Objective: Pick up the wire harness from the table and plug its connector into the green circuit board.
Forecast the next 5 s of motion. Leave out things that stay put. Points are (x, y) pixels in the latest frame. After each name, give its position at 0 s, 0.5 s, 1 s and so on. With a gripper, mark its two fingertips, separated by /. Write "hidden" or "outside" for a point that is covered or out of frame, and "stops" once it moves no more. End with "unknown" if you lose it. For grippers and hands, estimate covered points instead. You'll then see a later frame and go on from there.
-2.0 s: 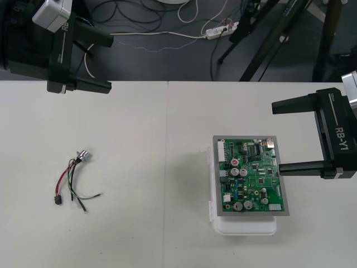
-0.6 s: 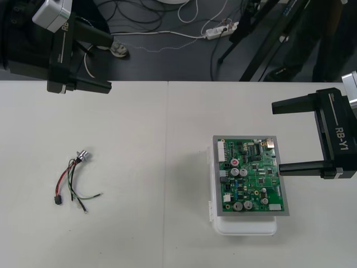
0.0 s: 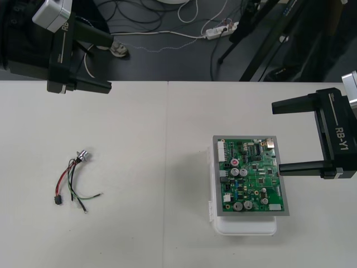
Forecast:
robot's left gripper: (108, 89)/(111, 49) (108, 89)/(111, 49) (108, 89)/(111, 49) (108, 89)/(111, 49) (108, 89)/(111, 49) (108, 89)/(111, 49) (114, 109)/(116, 72) (105, 110)/(113, 68) (83, 126)/(100, 91) (71, 135)/(97, 121) (64, 131)/(88, 140)
robot's right gripper: (278, 164)/(271, 110) (278, 164)/(271, 110) (278, 164)/(271, 110) (278, 164)/(271, 110) (278, 164)/(271, 110) (278, 164)/(271, 110) (278, 164)/(271, 110) (280, 162)/(274, 112) (299, 183)/(289, 127) (315, 188)/(307, 134) (317, 183)/(311, 131)

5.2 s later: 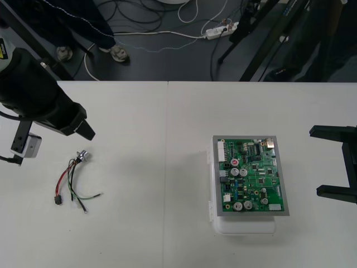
wire harness: (76, 180) (76, 180) (76, 180) (76, 180) (76, 180) (76, 180) (76, 180) (75, 178) (74, 176) (94, 157) (106, 142)
robot's left gripper: (62, 129)/(86, 139) (67, 127)/(90, 139) (70, 117)/(91, 132) (70, 132)/(89, 148) (71, 144)/(89, 158) (69, 152)/(88, 166) (70, 153)/(89, 166) (75, 156)/(83, 161) (76, 152)/(84, 157) (88, 134)/(97, 137) (90, 113)/(100, 112)
robot's right gripper: (317, 183)/(311, 131) (308, 190)/(299, 138) (296, 198)/(284, 146) (296, 192)/(285, 139) (295, 192)/(286, 138) stops

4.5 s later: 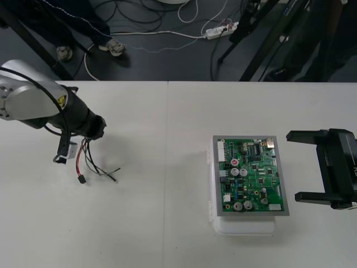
wire harness: (94, 157) (106, 142) (111, 129) (116, 105) (114, 65) (101, 15) (107, 8) (131, 39) (159, 75) (188, 109) (209, 147)
robot's left gripper: (88, 134)/(97, 137) (90, 113)/(100, 112) (92, 111)/(101, 105) (91, 98)/(100, 86) (80, 80)/(91, 64) (69, 37)/(79, 18) (76, 47)/(85, 29) (95, 86)/(103, 67) (127, 128)/(135, 111) (154, 163)/(163, 146) (172, 202)/(181, 186)
robot's right gripper: (295, 189)/(288, 136) (295, 189)/(287, 136) (294, 189)/(287, 136) (294, 189)/(287, 136) (299, 188)/(290, 134) (305, 190)/(294, 132) (313, 186)/(297, 128) (316, 183)/(298, 126) (311, 184)/(295, 128) (308, 186)/(288, 131) (308, 176)/(276, 118)

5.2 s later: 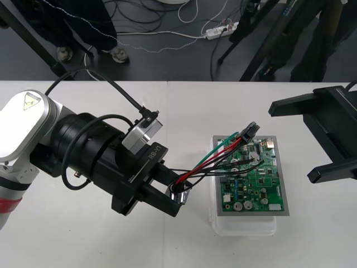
wire harness: (215, 163) (222, 165) (223, 166) (224, 166) (224, 168) (225, 170) (228, 174) (229, 177) (233, 184) (229, 181) (211, 160)
robot's left gripper: (175, 213)/(184, 197) (181, 215)/(190, 199) (183, 217)/(192, 200) (183, 217)/(192, 200) (184, 217)/(192, 201) (184, 218)/(193, 201) (183, 220)/(194, 199) (175, 235)/(199, 188) (171, 217)/(193, 172) (176, 181)/(192, 138) (180, 166)/(189, 128)
robot's right gripper: (309, 169)/(273, 111) (295, 169)/(251, 108) (289, 171)/(243, 108) (290, 175)/(243, 110) (283, 176)/(243, 123) (264, 152)/(259, 145) (264, 153)/(259, 146) (264, 155)/(259, 148) (266, 168)/(261, 162) (257, 175)/(253, 169) (230, 138)/(228, 133)

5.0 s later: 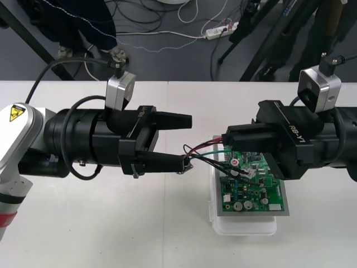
wire harness: (211, 160) (209, 154) (206, 156) (205, 156) (205, 162) stops
robot's left gripper: (180, 166)/(189, 128) (190, 157)/(193, 115) (205, 152)/(202, 111) (211, 148)/(205, 105) (212, 149)/(206, 107) (205, 151)/(202, 108) (204, 141)/(202, 115) (205, 145)/(204, 119) (209, 153)/(208, 125) (209, 149)/(208, 133) (209, 145)/(209, 142)
robot's right gripper: (230, 138)/(228, 133) (226, 132)/(224, 127) (224, 135)/(222, 129) (217, 134)/(216, 129) (218, 138)/(216, 133) (219, 142)/(217, 137) stops

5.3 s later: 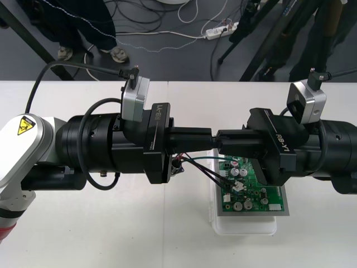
wire harness: (205, 164) (204, 161) (201, 158) (182, 155) (161, 155) (152, 159) (159, 172) (178, 187) (183, 184) (190, 184) (195, 186)
robot's left gripper: (208, 145)/(208, 142) (207, 144)/(207, 142) (206, 143)/(206, 141) (176, 127)/(176, 126) (150, 140)/(150, 139) (139, 144)/(139, 143) (152, 162)/(152, 161) (173, 176)/(174, 176) (179, 174)/(180, 173) (189, 173)/(189, 172) (197, 177)/(197, 176)
robot's right gripper: (218, 142)/(217, 137) (220, 151)/(215, 132) (225, 168)/(211, 120) (241, 192)/(225, 144) (268, 180)/(257, 137) (296, 169)/(290, 130) (312, 170)/(308, 133) (301, 177)/(295, 142) (290, 181)/(285, 146) (288, 184)/(280, 149) (290, 185)/(282, 151)

